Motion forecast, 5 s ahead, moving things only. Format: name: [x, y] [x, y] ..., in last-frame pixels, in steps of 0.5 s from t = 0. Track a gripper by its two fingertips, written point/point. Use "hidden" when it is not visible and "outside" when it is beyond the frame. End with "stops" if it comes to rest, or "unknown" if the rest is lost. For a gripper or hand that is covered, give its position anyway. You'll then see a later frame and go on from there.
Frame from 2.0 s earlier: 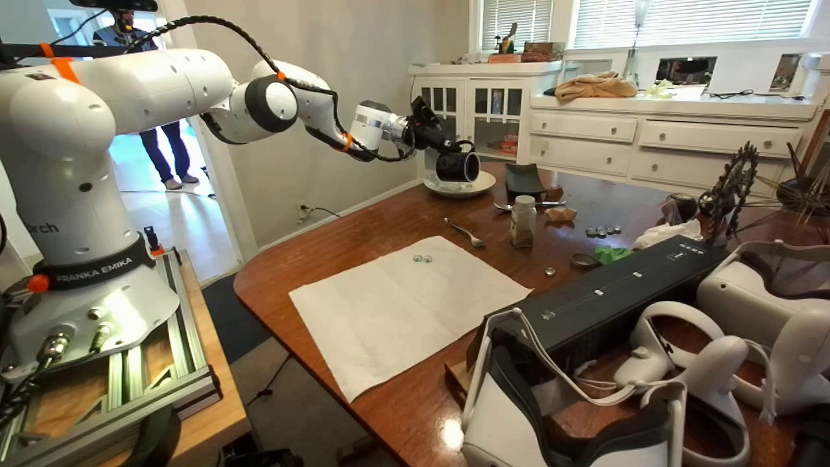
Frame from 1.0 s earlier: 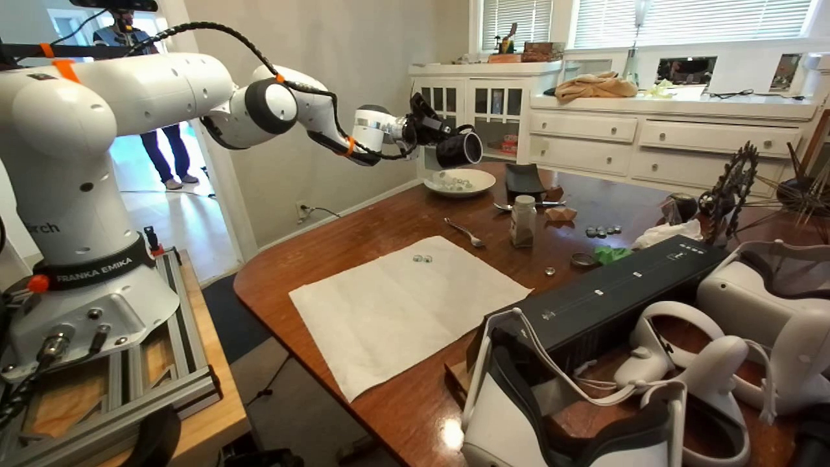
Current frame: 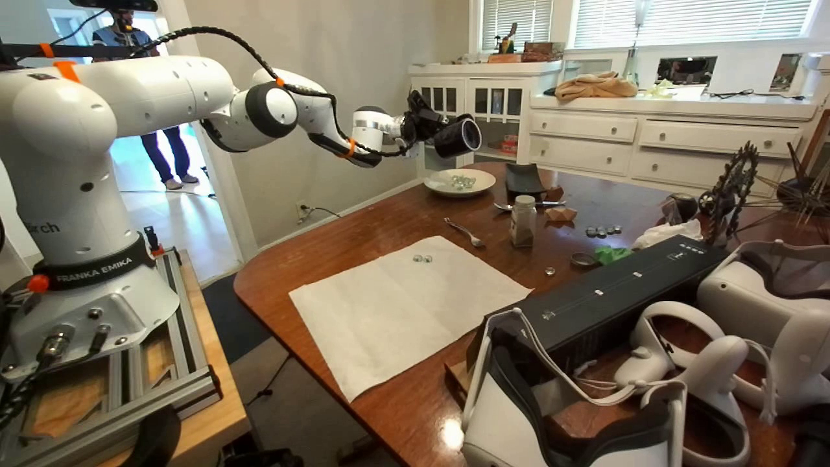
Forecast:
black mug: [458, 139] [456, 138] [454, 147] [451, 156] [444, 157] [440, 157] [439, 159] [447, 162] [455, 164] [460, 169] [466, 170]
gripper: [459, 124]/[456, 120] [459, 121]/[456, 118] [460, 122]/[455, 122] [457, 133]/[451, 135] [446, 137]/[440, 140] [434, 137]/[428, 141] [434, 141]/[429, 144] [440, 146]/[435, 149] [444, 151]/[440, 152] [445, 155]/[443, 157] [451, 155]/[452, 156]

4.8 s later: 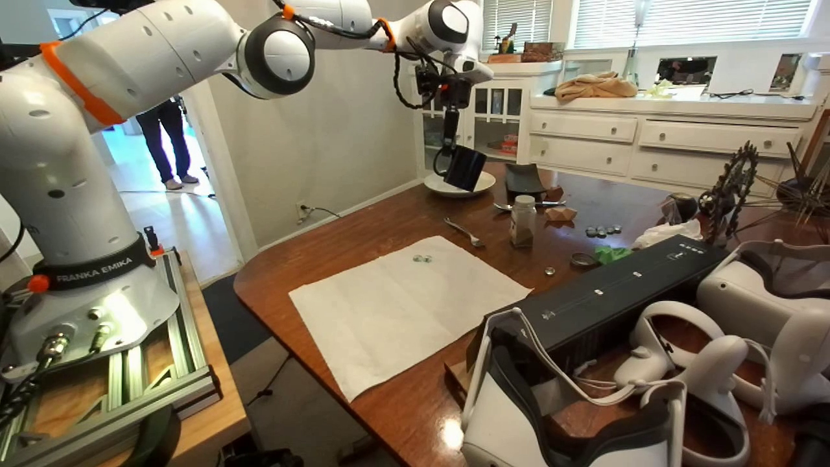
black mug: [463, 169] [471, 171] [490, 171] [510, 171] [527, 173] [523, 185] [523, 190] [522, 197] [520, 203] stops
gripper: [447, 154]/[447, 156] [455, 157]/[457, 158] [463, 158]/[465, 159] [493, 158]/[496, 159] [507, 161]/[511, 160] [503, 174]/[507, 173] [503, 179]/[507, 179] [503, 186]/[507, 185] [502, 192]/[507, 191] [499, 187]/[512, 186] [494, 148]/[510, 149]

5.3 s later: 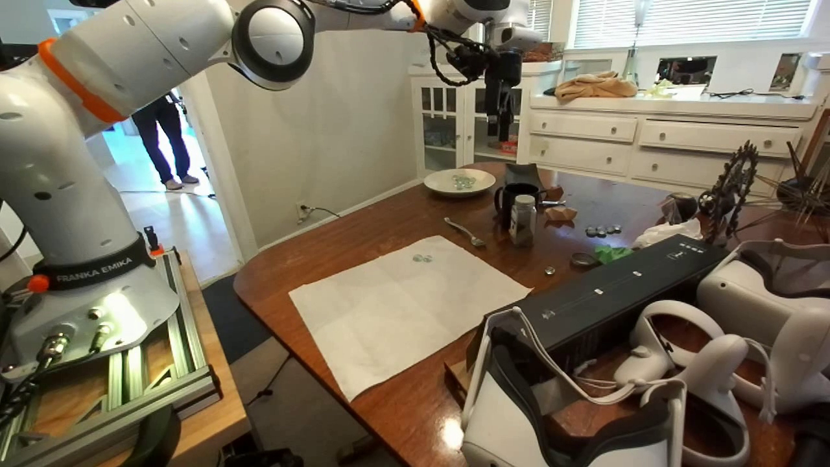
gripper: [495, 136]/[504, 142] [505, 153]/[502, 161] [523, 143]/[513, 154] [544, 148]/[532, 155] [539, 169]/[534, 169] [537, 213]/[537, 204] [547, 228]/[549, 216] [548, 204]/[552, 193] [535, 183]/[542, 175] [531, 200]/[535, 190] [529, 222]/[530, 210]

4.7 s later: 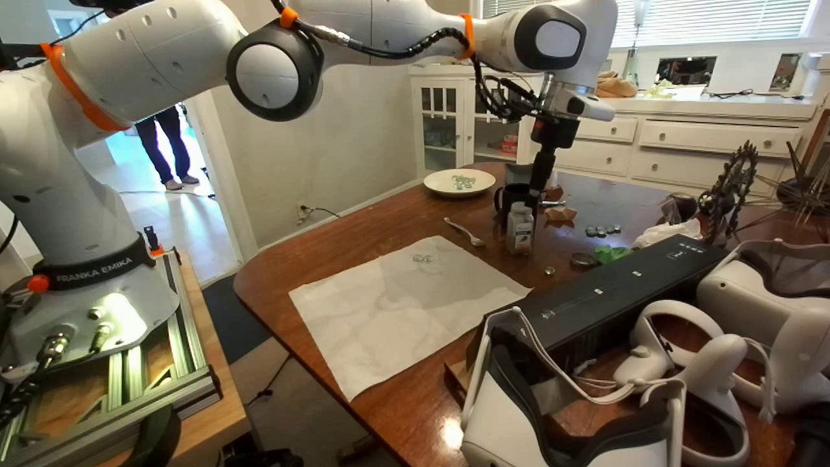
clear spice jar: [520, 228] [519, 228] [516, 228] [515, 219] [519, 191] [522, 162] [522, 148] [517, 148] [514, 148] [514, 148] [520, 153]
gripper: [531, 208]/[533, 197] [527, 229]/[526, 216] [520, 242]/[519, 232] [519, 240]/[518, 233] [533, 206]/[533, 199] [533, 168]/[536, 162] [526, 161]/[530, 154] [518, 159]/[523, 154] [517, 160]/[522, 155] [517, 160]/[523, 156] [523, 166]/[530, 161]

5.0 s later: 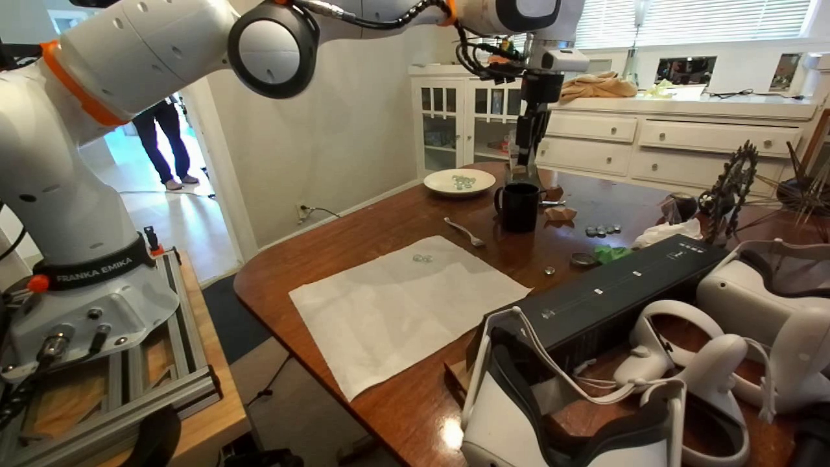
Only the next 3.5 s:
clear spice jar: [520, 153] [520, 162] [520, 170] [516, 178] [516, 184] [514, 194] [514, 199] [515, 204]
gripper: [523, 166]/[530, 161] [529, 172]/[535, 166] [524, 176]/[530, 170] [519, 181]/[525, 175] [518, 185]/[525, 179] [516, 186]/[523, 180] stops

